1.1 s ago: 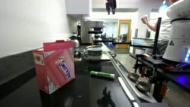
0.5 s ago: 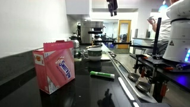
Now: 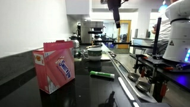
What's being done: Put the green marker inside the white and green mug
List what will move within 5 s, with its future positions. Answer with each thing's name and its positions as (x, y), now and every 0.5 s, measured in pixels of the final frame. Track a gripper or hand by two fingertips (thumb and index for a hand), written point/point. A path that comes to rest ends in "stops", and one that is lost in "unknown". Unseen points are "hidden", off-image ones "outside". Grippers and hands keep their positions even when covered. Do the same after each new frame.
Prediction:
green marker: (102, 75) (102, 75) (102, 75) (102, 74) (99, 71) (96, 67) (87, 54) (92, 44) (99, 43) (97, 48) (95, 50)
human hand: (156, 25)/(153, 27) outside outside outside outside (149, 31)/(146, 32) (145, 30)/(142, 31) (143, 30)/(140, 32) (141, 33)/(138, 35) (141, 35)/(138, 37) (141, 35)/(138, 37)
gripper: (118, 28)/(118, 28) (111, 46)/(112, 49) (107, 57)/(106, 62) (103, 64)/(101, 72) (100, 71)/(98, 77) (97, 72)/(96, 73) (85, 54)/(83, 55) (91, 43)/(90, 44) (99, 43)/(97, 44) (96, 49)/(94, 50) (94, 47)/(89, 49)

